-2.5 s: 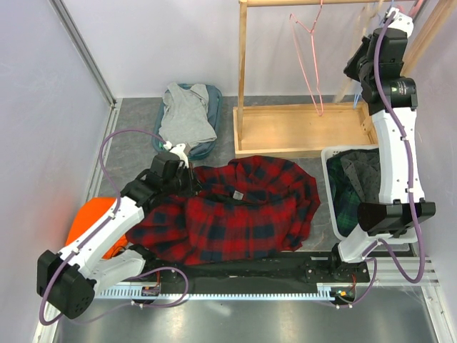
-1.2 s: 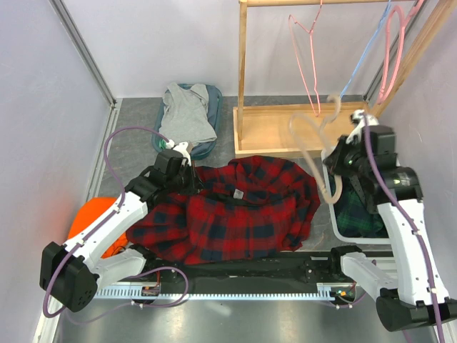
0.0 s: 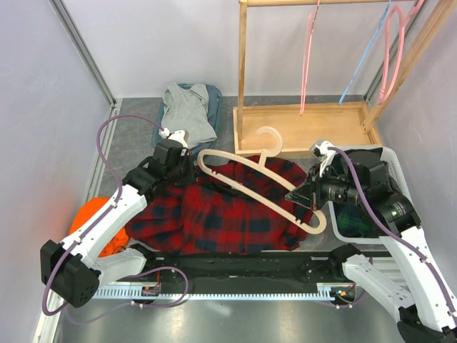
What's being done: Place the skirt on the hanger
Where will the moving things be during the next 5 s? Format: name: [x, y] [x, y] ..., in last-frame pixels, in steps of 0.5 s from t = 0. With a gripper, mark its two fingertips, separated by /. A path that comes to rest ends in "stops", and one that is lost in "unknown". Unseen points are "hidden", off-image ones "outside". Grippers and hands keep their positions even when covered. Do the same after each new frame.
red plaid skirt: [223, 207] [223, 207] [223, 207] [223, 206] [226, 203] [224, 197] [210, 197] [208, 211] [206, 214] stops
beige plastic hanger: [261, 186] [251, 190] [241, 195] [230, 195] [230, 191] [233, 183] [234, 186] [233, 203] [231, 201] [221, 184] [207, 172]
robot's left gripper: [198, 174]/[198, 174] [194, 169]/[194, 169] [206, 175]/[206, 175] [209, 174]/[216, 177] [193, 166]/[210, 170] [181, 154]/[200, 160] [197, 160]/[210, 179] [205, 171]/[212, 196] [217, 201]/[217, 203] [207, 184]/[208, 184] [200, 175]/[201, 175]
robot's right gripper: [287, 195]/[287, 195] [282, 208]/[282, 208] [267, 204]/[267, 204] [249, 207]/[249, 207] [246, 203]/[246, 203] [250, 197]/[250, 197] [259, 203]/[259, 203] [260, 215]/[260, 215] [261, 217]/[261, 217] [265, 190]/[284, 173] [249, 192]/[268, 187]

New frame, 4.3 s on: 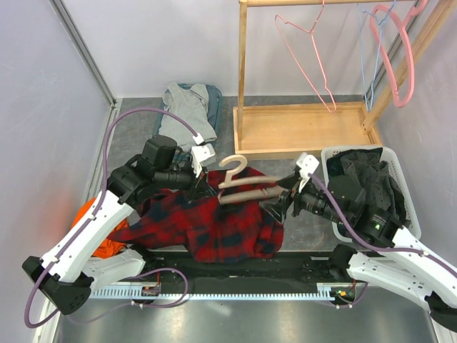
beige plastic hanger: [227, 190] [207, 172] [207, 172] [207, 172] [208, 173] [209, 177] [210, 179] [211, 181] [210, 181] [208, 175] [208, 175]
robot's left gripper: [215, 191]/[215, 192] [199, 174]/[200, 174] [201, 174]/[202, 175] [201, 173]/[202, 174] [201, 173]/[202, 174] [200, 177]/[201, 177] [199, 184]/[200, 185] [202, 185]/[203, 186] [202, 185]/[203, 185] [200, 178]/[201, 179] [200, 178]/[201, 179]
robot's right gripper: [260, 203]/[274, 183] [254, 187]/[273, 179] [246, 194]/[264, 192] [255, 202]/[270, 202] [268, 208]/[268, 208] [277, 194]/[277, 194] [269, 176]/[277, 176] [262, 194]/[274, 194] [257, 188]/[268, 189] [273, 198]/[274, 198] [260, 190]/[270, 190]

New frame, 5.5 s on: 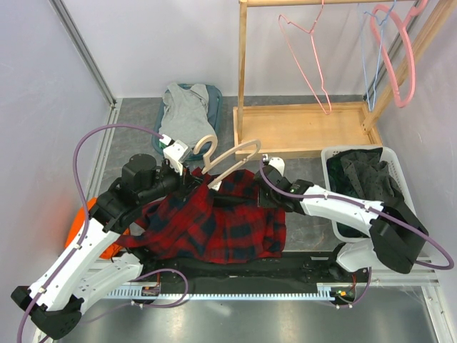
red plaid skirt: [208, 217] [208, 217] [208, 217] [209, 217] [210, 217] [216, 217] [215, 222] [215, 222] [215, 222] [216, 222] [218, 217]
beige plastic hanger: [208, 175] [208, 175] [208, 175] [207, 176] [206, 176] [210, 186] [211, 191] [209, 187] [207, 186] [207, 185] [209, 191]
robot's left gripper: [200, 179]/[201, 179] [200, 179]/[201, 179] [200, 179]/[201, 179] [199, 179]/[200, 180] [199, 180]/[200, 181] [201, 189]/[202, 190] [202, 194]/[203, 195] [201, 189]/[202, 190] [200, 189]/[201, 190] [199, 188]/[200, 189] [199, 193]/[199, 194]
robot's right gripper: [260, 200]/[265, 200] [266, 205]/[277, 205] [266, 202]/[266, 202] [267, 198]/[267, 198] [270, 195]/[270, 195] [290, 176]/[290, 176] [282, 170]/[285, 170] [250, 181]/[265, 181] [258, 191]/[268, 191] [270, 197]/[271, 197] [285, 187]/[285, 187]

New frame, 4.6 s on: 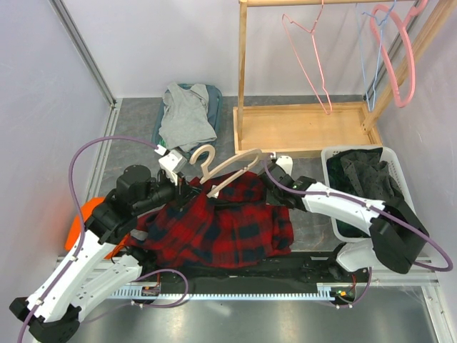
red plaid skirt: [216, 222] [219, 216] [220, 213] [220, 213] [221, 213] [223, 212] [229, 208] [237, 213] [241, 218] [241, 221] [241, 225]
beige plastic hanger: [207, 185] [210, 193] [212, 196] [211, 194] [212, 194] [219, 198] [236, 188] [245, 196] [250, 204] [252, 205] [255, 205]
robot's left gripper: [199, 188]/[200, 189] [199, 196]/[200, 197] [202, 200]/[203, 201] [202, 195]/[203, 196] [200, 193]/[201, 194] [208, 204]/[209, 205] [222, 189]/[222, 190] [236, 194]/[237, 195] [236, 207]/[236, 208] [237, 208]/[237, 209] [227, 196]/[232, 203]
robot's right gripper: [273, 198]/[273, 198] [285, 180]/[285, 180] [285, 165]/[285, 165] [285, 167]/[285, 167] [286, 168]/[286, 168] [286, 164]/[286, 164] [274, 163]/[274, 163] [271, 170]/[271, 170] [256, 201]/[266, 191] [244, 198]/[247, 193] [253, 193]/[253, 193]

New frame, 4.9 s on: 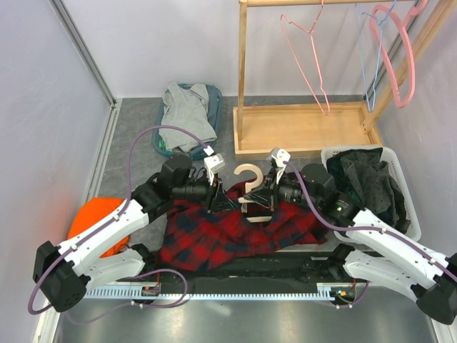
red plaid skirt: [240, 224] [244, 226] [248, 227] [242, 224] [238, 223] [238, 228] [244, 209] [245, 199] [241, 220] [240, 230] [238, 231]
beige plastic hanger: [253, 206] [260, 202] [267, 198] [259, 194] [252, 198] [251, 205] [253, 184] [250, 171] [240, 196] [234, 208] [231, 212]
robot's left gripper: [233, 200]/[236, 206] [218, 191]/[226, 200] [226, 201]/[226, 202] [215, 202]/[215, 203] [208, 206]/[208, 207] [209, 210]/[209, 211] [183, 157]/[202, 180] [199, 147]/[214, 176] [217, 174]/[222, 202] [223, 203]/[224, 213] [222, 212]/[222, 212]
robot's right gripper: [247, 194]/[247, 194] [259, 189]/[259, 189] [259, 186]/[259, 186] [257, 190]/[265, 177] [255, 190]/[264, 175] [246, 203]/[247, 195] [252, 187]/[252, 187] [244, 170]/[244, 170] [239, 199]/[239, 199] [233, 209]/[233, 209] [232, 212]/[235, 195]

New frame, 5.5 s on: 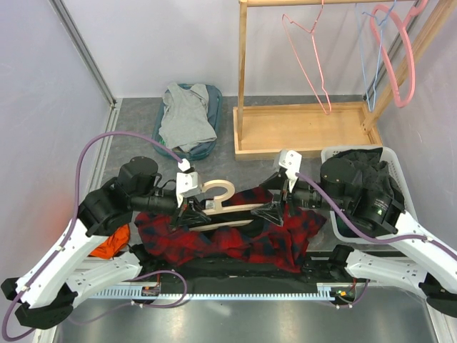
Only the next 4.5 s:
red plaid skirt: [230, 231] [227, 231] [244, 205] [280, 154] [274, 119] [255, 91] [251, 84] [260, 99] [258, 102] [253, 102]
beige plastic hanger: [220, 216] [220, 211] [249, 167] [287, 111] [280, 61] [264, 37] [259, 38] [260, 41] stops
robot's left gripper: [211, 218]/[211, 218] [209, 215]/[209, 215] [167, 153]/[193, 168] [161, 150]/[189, 163] [161, 155]/[188, 167] [162, 157]/[189, 168] [164, 158]/[190, 168] [174, 163]/[200, 170] [176, 155]/[201, 153] [190, 152]/[211, 150]
robot's right gripper: [251, 210]/[258, 186] [250, 211]/[250, 211] [275, 184]/[276, 183] [301, 140]/[302, 139] [287, 92]/[288, 92] [275, 65]/[275, 65] [264, 61]/[265, 61] [280, 56]/[313, 52] [281, 137]/[306, 129] [287, 168]/[312, 165]

